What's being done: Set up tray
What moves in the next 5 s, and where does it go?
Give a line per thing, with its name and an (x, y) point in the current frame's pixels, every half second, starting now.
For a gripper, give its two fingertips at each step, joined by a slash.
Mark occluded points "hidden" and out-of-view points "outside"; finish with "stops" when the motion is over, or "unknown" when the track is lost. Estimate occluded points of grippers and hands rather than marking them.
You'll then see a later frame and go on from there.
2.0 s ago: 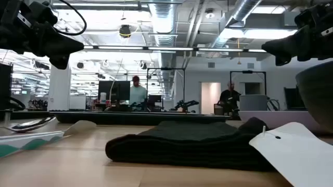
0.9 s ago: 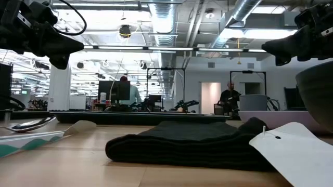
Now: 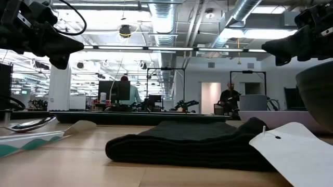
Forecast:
robot's left gripper: (83, 47)/(83, 47) (84, 48)/(84, 48) (83, 48)/(83, 48) (83, 48)/(83, 48) (85, 42)/(85, 42) (86, 36)/(86, 36) (86, 44)/(86, 44) (84, 47)/(84, 47) stops
robot's right gripper: (264, 47)/(261, 49) (264, 47)/(261, 49) (262, 33)/(260, 37) (266, 10)/(264, 15) (232, 28)/(233, 31) (239, 64)/(241, 63) (250, 88)/(252, 88) (246, 90)/(248, 90) (244, 91)/(249, 89) (247, 96)/(252, 94) (245, 106)/(250, 104)

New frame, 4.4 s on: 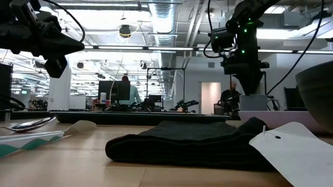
grey mug: (255, 107) (252, 104) (249, 101) (224, 90) (199, 91) (193, 99) (193, 103) (193, 106) (193, 107) stops
robot's right gripper: (248, 96)/(252, 94) (246, 103)/(251, 101) (247, 104)/(247, 104) (208, 80)/(208, 80) (190, 86)/(190, 86) (188, 98)/(188, 98) (186, 100)/(186, 100) (184, 105)/(184, 105) (190, 106)/(191, 106) (187, 102)/(189, 101) (186, 71)/(190, 74)

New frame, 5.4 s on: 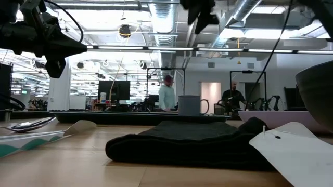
lavender plate: (291, 122) (291, 122) (291, 122) (289, 117) (287, 112) (275, 102) (227, 75) (188, 68) (182, 86) (177, 97) (177, 98)
robot's right gripper: (190, 26)/(196, 34) (228, 38)/(239, 45) (243, 94)/(259, 95) (250, 121)/(263, 119) (259, 120)/(260, 120) (246, 95)/(247, 95) (213, 59)/(213, 59) (192, 51)/(192, 51) (178, 81)/(178, 81) (172, 87)/(172, 87) (170, 88)/(170, 88)

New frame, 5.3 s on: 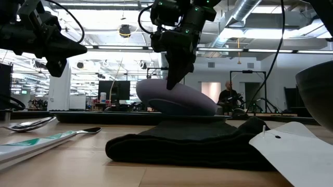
lavender plate: (176, 98) (181, 106) (181, 112) stops
dark bowl: (325, 98) (325, 98) (325, 98) (325, 98) (325, 98) (325, 98) (325, 98) (322, 97) (304, 91) (221, 62) (180, 87)
robot's right gripper: (170, 88)/(170, 88) (174, 106)/(174, 106) (172, 107)/(174, 108) (166, 76)/(173, 81) (211, 28)/(220, 35) (325, 34)/outside outside outside outside (241, 71)/(241, 71) (198, 93)/(198, 93)

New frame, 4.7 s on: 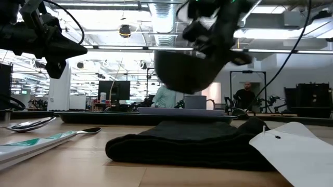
dark bowl: (187, 72) (176, 97) (181, 101) (180, 102) (181, 102) stops
robot's left gripper: (87, 52)/(87, 52) (87, 52)/(87, 52) (86, 51)/(86, 51) (87, 58)/(87, 58) (87, 58)/(87, 58) (85, 54)/(85, 54) (94, 58)/(93, 55) (134, 54)/(134, 49) (166, 71)/(169, 66) (171, 99)/(172, 97) (172, 107)/(172, 107)
robot's right gripper: (210, 79)/(210, 79) (195, 98)/(195, 98) (199, 101)/(200, 101) (199, 101)/(199, 101) (198, 100)/(201, 101) (204, 75)/(207, 76) (207, 23)/(210, 26) outside outside outside outside

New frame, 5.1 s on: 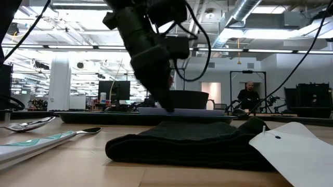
black folded napkin with white tag: (195, 145) (199, 147) (204, 149) (204, 146) (158, 124) (111, 113) (97, 111) (98, 109) (98, 108) (105, 108) (110, 109)
robot's left gripper: (172, 111)/(172, 112) (173, 128)/(173, 129) (174, 131)/(174, 132) (166, 129)/(166, 129) (130, 96)/(130, 96) (98, 90)/(98, 90) (87, 82)/(87, 82) (84, 87)/(84, 87) (100, 90)/(100, 90) (108, 102)/(108, 102) (107, 101)/(108, 101)
robot's right gripper: outside outside outside outside outside outside outside (267, 22)/(265, 29) (235, 24)/(236, 29) (227, 22)/(229, 28) (225, 23)/(228, 28)

